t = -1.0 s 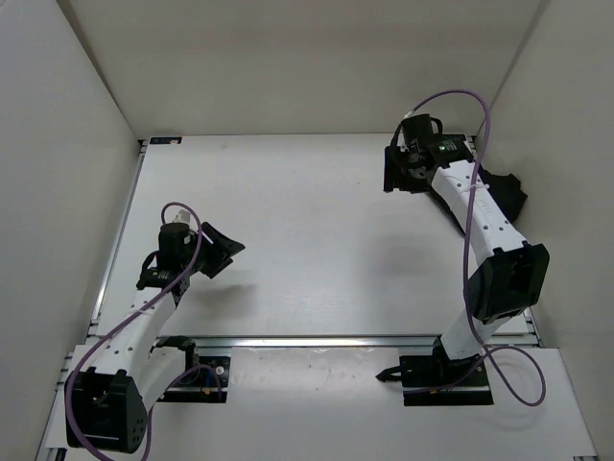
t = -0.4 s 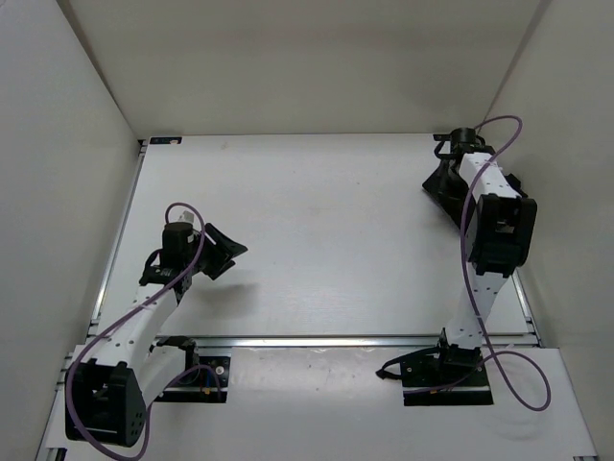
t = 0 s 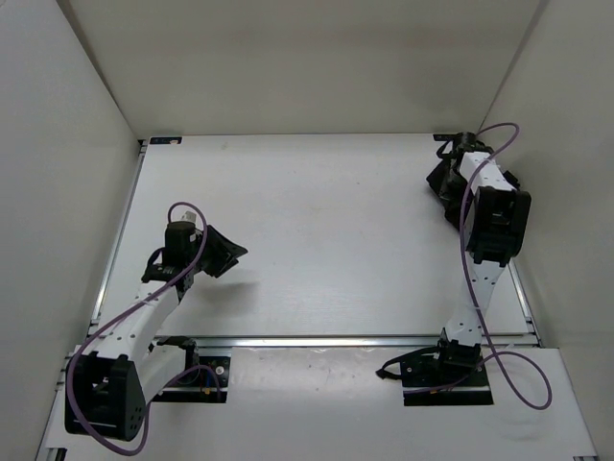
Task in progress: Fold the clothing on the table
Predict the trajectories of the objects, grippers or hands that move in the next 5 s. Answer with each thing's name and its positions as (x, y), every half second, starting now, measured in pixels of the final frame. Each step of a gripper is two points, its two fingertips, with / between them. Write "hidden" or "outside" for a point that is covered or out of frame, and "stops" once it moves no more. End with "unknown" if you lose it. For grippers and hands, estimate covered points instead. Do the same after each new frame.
black pleated skirt: (476, 194) (408, 154) (327, 259) (321, 263) (318, 263) (311, 213) (308, 194) (313, 251) stops
left gripper: (248, 251)/(239, 261) (247, 243)/(239, 253) (252, 237)/(242, 248) (261, 239)/(251, 250) (264, 242)/(257, 250) (255, 188)/(251, 193) (248, 182)/(243, 189) (248, 275)/(241, 283) (248, 287)/(241, 296) (250, 293)/(248, 298) (255, 276)/(250, 282)
right gripper: (448, 194)/(455, 197) (425, 138)/(428, 146) (400, 233)/(409, 242) (341, 247)/(353, 257) (311, 254)/(321, 261) (334, 186)/(338, 193) (367, 172)/(375, 180) (384, 277)/(402, 281) (370, 293)/(382, 303) (370, 297)/(374, 302) (377, 282)/(383, 288)

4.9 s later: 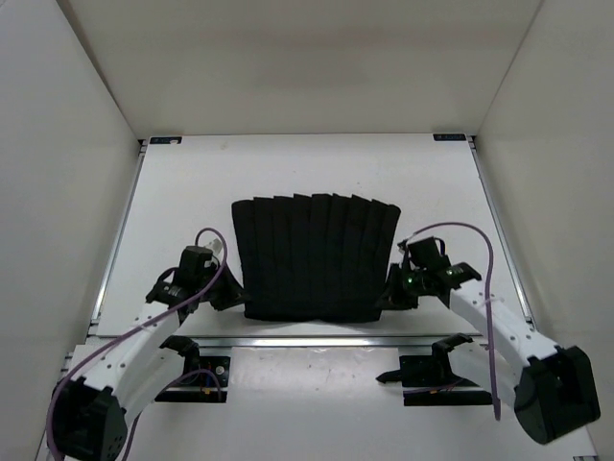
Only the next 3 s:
black pleated skirt: (315, 257) (325, 229) (326, 224) (330, 224) (339, 231) (315, 234) (299, 241)
left gripper: (251, 297)/(248, 302) (268, 201)/(259, 210) (253, 209)/(246, 221) (258, 230)/(254, 237) (279, 254)/(274, 260) (279, 259)/(274, 265) (269, 261)/(263, 268)
right gripper: (375, 303)/(380, 308) (383, 204)/(396, 212) (393, 232)/(404, 243) (391, 257)/(397, 267) (408, 242)/(413, 247) (336, 209)/(343, 215) (278, 231)/(287, 237)

